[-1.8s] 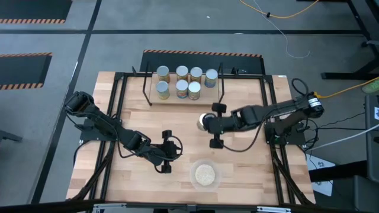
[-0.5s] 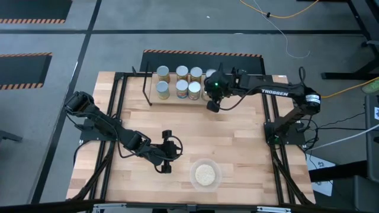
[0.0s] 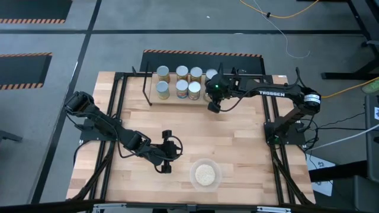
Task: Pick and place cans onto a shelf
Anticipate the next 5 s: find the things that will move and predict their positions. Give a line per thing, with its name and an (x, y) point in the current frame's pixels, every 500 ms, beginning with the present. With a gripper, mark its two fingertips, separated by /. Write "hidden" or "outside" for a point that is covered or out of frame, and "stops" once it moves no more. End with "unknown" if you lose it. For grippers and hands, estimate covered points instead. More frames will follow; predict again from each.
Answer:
robot's left gripper: (183, 150)/(183, 154) (183, 150)/(183, 154) (183, 150)/(183, 154) (184, 148)/(184, 152) (198, 127)/(198, 131) (166, 104)/(167, 110) (140, 107)/(140, 112) (154, 122)/(154, 126) (157, 116)/(157, 120) (153, 114)/(154, 117) (153, 114)/(153, 117)
robot's right gripper: (209, 95)/(209, 95) (208, 95)/(208, 94) (208, 96)/(209, 93) (206, 94)/(208, 90) (206, 86)/(207, 82) (231, 95)/(231, 90) (263, 99)/(261, 93) (256, 107)/(255, 102) (251, 117)/(249, 112) (258, 123)/(256, 118) (261, 127)/(259, 122)

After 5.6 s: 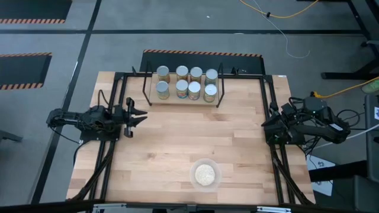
robot's right gripper: (264, 130)/(261, 126) (253, 131)/(250, 127) (245, 130)/(243, 125) (238, 123)/(238, 118) (237, 117)/(238, 112) stops

